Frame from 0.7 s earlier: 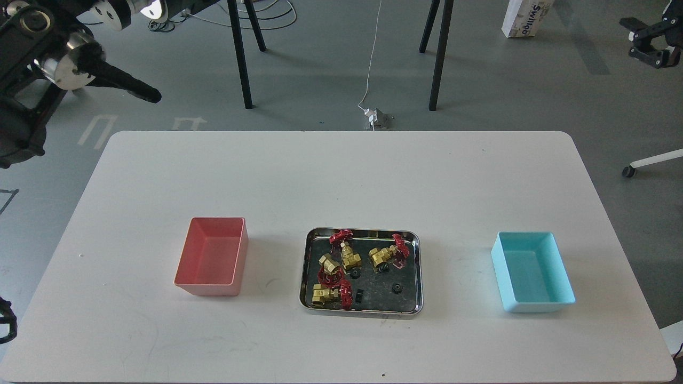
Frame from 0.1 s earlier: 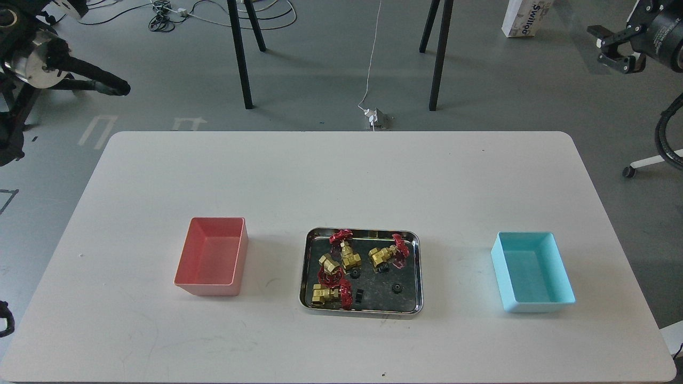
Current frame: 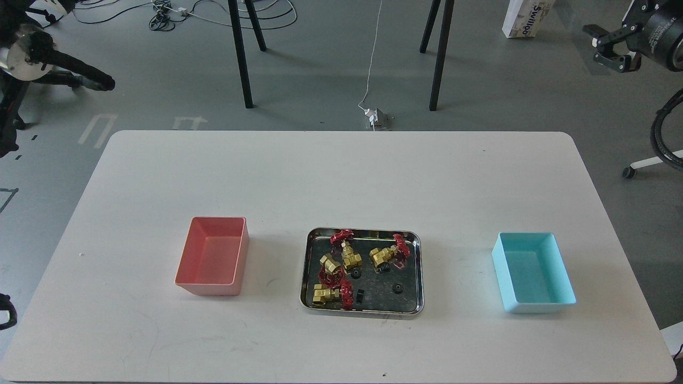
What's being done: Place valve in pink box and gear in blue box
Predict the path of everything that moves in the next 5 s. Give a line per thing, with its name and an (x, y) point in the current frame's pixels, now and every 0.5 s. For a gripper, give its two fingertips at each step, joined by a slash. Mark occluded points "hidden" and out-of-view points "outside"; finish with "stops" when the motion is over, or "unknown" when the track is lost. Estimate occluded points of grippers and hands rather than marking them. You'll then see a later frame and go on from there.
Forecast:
brass valve with red handwheel: (330, 269) (330, 269) (330, 269) (330, 269) (330, 268) (331, 265) (332, 262) (287, 221) (204, 211) (204, 237) (220, 243)
robot's left gripper: outside outside (369, 166)/(339, 128) (340, 244)/(312, 214) (348, 274)/(318, 246) (337, 267)/(319, 251) (328, 261)/(326, 259) (283, 209)/(281, 208) (197, 220)/(194, 218) (208, 238)/(189, 230) (219, 230)/(182, 220)
robot's right gripper: outside/(586, 24) outside outside outside outside outside outside outside outside outside outside

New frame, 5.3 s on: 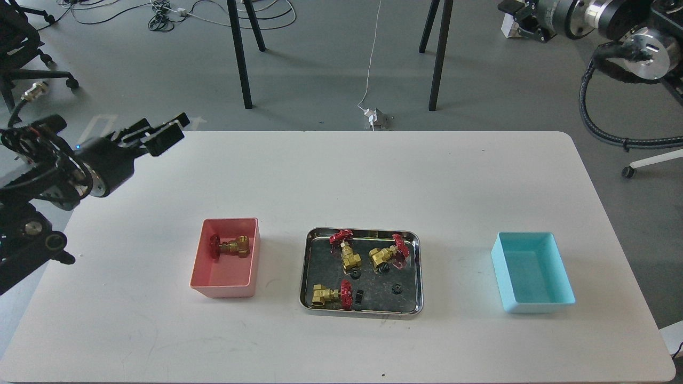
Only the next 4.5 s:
small black gear: (397, 288) (397, 288) (397, 288) hidden hidden hidden (382, 287) (361, 257) (473, 236) (532, 253)
robot's left gripper: (165, 95)/(131, 106) outside outside outside outside outside outside outside outside outside
robot's right gripper: outside/(479, 22) (403, 230)/(437, 210) (396, 292)/(419, 262) (378, 300)/(401, 271) (385, 299)/(406, 274) (391, 293)/(407, 275) (396, 284)/(400, 278) (367, 255)/(369, 253) (475, 231)/(478, 230) (529, 257)/(548, 256)

